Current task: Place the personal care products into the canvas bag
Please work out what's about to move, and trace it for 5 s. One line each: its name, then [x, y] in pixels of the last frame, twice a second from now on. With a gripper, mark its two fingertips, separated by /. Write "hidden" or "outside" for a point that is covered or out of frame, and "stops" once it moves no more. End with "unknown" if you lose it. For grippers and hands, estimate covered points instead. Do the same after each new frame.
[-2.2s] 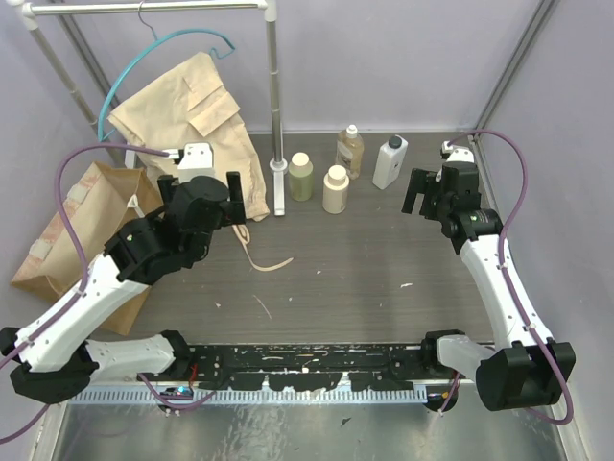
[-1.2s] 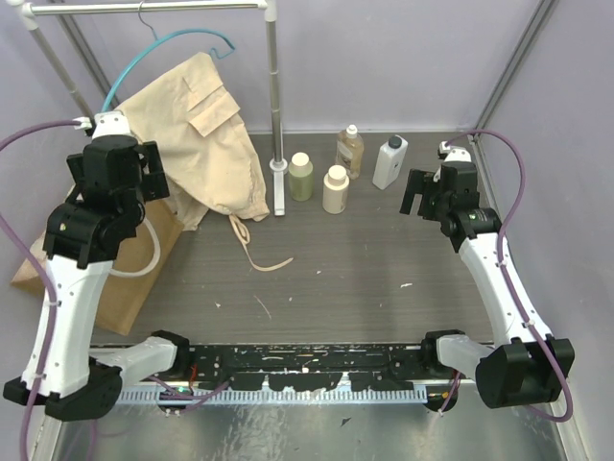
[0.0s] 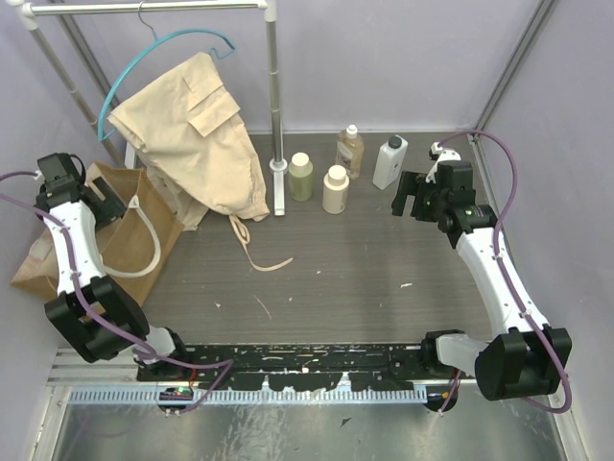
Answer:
brown canvas bag: [97, 246] [106, 246] [132, 251] [194, 255] [263, 253] [303, 251] [315, 251] stops
robot's left gripper: [90, 238]/[121, 217] [127, 265]/[153, 244] [161, 260]/[191, 246] [207, 261]/[238, 257] [269, 259]/[298, 266] [308, 247]/[336, 257] [300, 250]/[330, 264] [260, 218]/[295, 233] [201, 214]/[240, 217] [242, 214]/[275, 218] [244, 213]/[277, 216]
robot's right gripper: [394, 205]/[428, 209] [393, 205]/[427, 209] [393, 205]/[427, 210] [393, 205]/[427, 210] [393, 205]/[427, 210] [395, 206]/[429, 211] [398, 203]/[432, 208] [401, 187]/[436, 193] [397, 167]/[431, 172] [392, 161]/[426, 166] [387, 153]/[420, 159]

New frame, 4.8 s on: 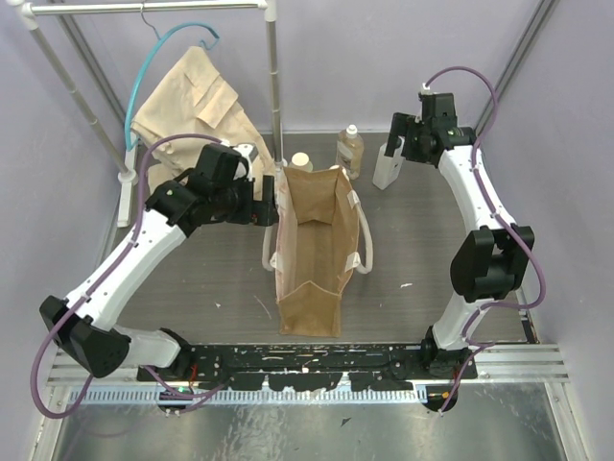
brown canvas bag: [315, 251] [313, 251] [313, 251] [313, 251] [311, 253] [300, 259] [288, 249] [283, 241] stops
robot's left gripper: [245, 214]/[278, 217] [246, 213]/[278, 216] [255, 250]/[289, 262] [265, 266]/[299, 278] [276, 276]/[278, 277] [246, 245]/[249, 246] [236, 217]/[240, 219] [232, 203]/[241, 207] [208, 187]/[243, 197] [196, 239]/[233, 238] [211, 250]/[248, 249]
robot's right gripper: [388, 153]/[420, 159] [382, 152]/[414, 157] [335, 155]/[367, 147] [327, 180]/[358, 167] [348, 195]/[349, 194] [360, 225]/[360, 224] [328, 256]/[359, 247] [329, 229]/[369, 219] [335, 208]/[375, 198] [342, 200]/[381, 192] [346, 202]/[384, 194]

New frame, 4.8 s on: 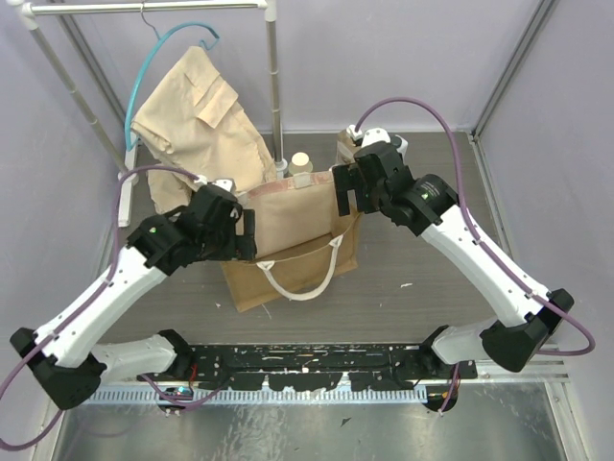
brown canvas bag: [286, 240] [277, 238] [245, 243] [237, 245] [238, 245] stops
cream bottle: hidden [335, 189] [335, 189] [335, 189] [335, 189] [337, 191] [340, 193] [334, 159] [303, 183] [279, 211] [284, 235]
robot's left gripper: [218, 248]/[254, 248] [182, 251]/[220, 248] [139, 253]/[176, 243] [148, 252]/[184, 244] [151, 252]/[187, 245] stops
robot's right gripper: [343, 201]/[381, 192] [349, 201]/[387, 193] [367, 190]/[405, 185] [337, 172]/[369, 169] [322, 172]/[353, 171] [321, 184]/[348, 182] [324, 186]/[348, 184] [321, 152]/[349, 147] [285, 159]/[313, 145] [256, 206]/[281, 190] [268, 242]/[292, 227]

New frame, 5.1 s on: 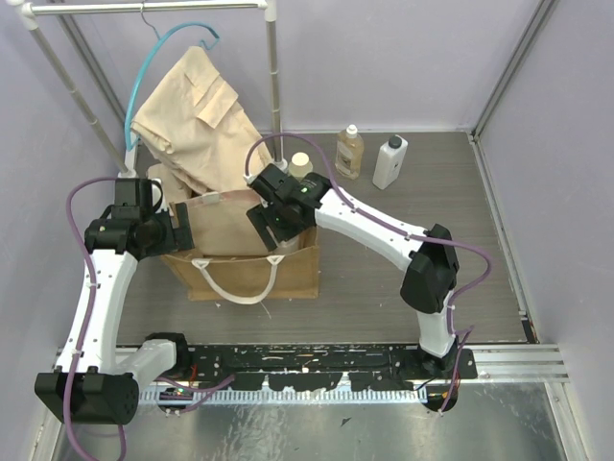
cream bottle: [287, 242] hidden hidden [295, 268] stops
robot's right gripper: [271, 246]/[294, 232] [277, 261]/[299, 247] [276, 266]/[298, 251] [256, 241]/[286, 222] [302, 145]/[339, 135] [308, 160]/[338, 154] [301, 158]/[328, 152] [279, 159]/[304, 151] [280, 159]/[306, 151] [308, 181]/[335, 173] [312, 176]/[339, 167]

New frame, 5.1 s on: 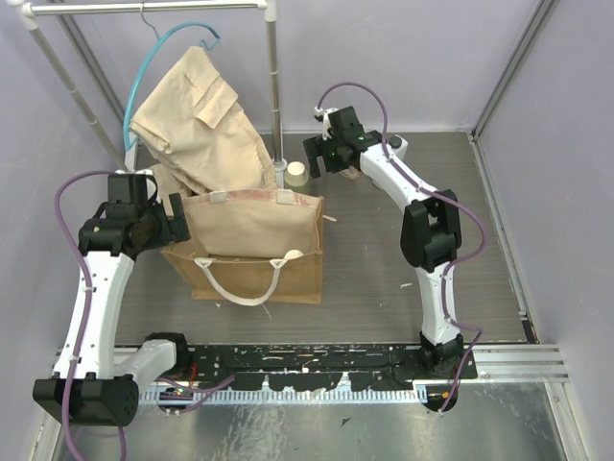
green bottle: [296, 184] [296, 184] [296, 184] [296, 184] [296, 184] [298, 185] [303, 186] [328, 189] [336, 169] [301, 168] [256, 221]
robot's left gripper: [150, 241]/[186, 233] [151, 241]/[187, 232] [150, 240]/[187, 231] [150, 240]/[187, 232] [151, 240]/[187, 232] [152, 240]/[187, 232] [152, 240]/[188, 231] [157, 240]/[192, 232] [162, 242]/[197, 234] [166, 242]/[200, 234] [167, 242]/[201, 234]
robot's right gripper: [311, 174]/[339, 165] [294, 158]/[323, 145] [281, 178]/[307, 163] [282, 179]/[308, 163] [284, 189]/[308, 173] [286, 189]/[305, 176] [290, 189]/[310, 177] [314, 190]/[336, 178] [322, 167]/[349, 156] [292, 163]/[318, 143] [241, 223]/[262, 201]

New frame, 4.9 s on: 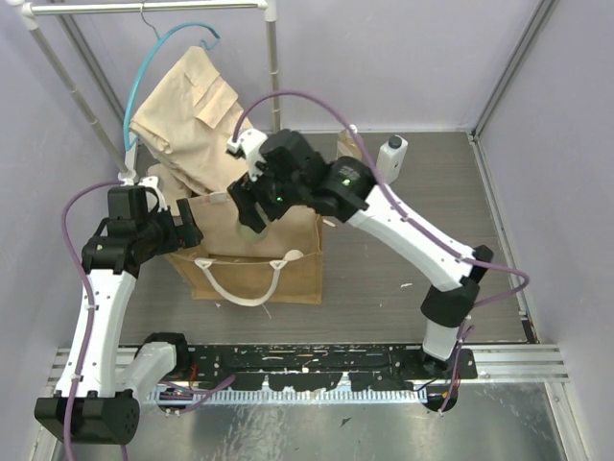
brown canvas bag: [247, 246] [247, 246] [248, 247] [259, 252] stops
cream bottle: [295, 268] [295, 268] [295, 268] [305, 274] stops
green bottle: [255, 219] [260, 240] [268, 254] hidden [279, 267] stops
robot's right gripper: [243, 218]/[265, 195] [244, 240]/[266, 220] [254, 256]/[275, 237] [265, 270]/[286, 253] [263, 267]/[290, 245] [264, 237]/[294, 214] [321, 142]/[356, 128] [332, 148]/[362, 144] [334, 143]/[364, 140] [332, 156]/[361, 153] [337, 154]/[353, 152]

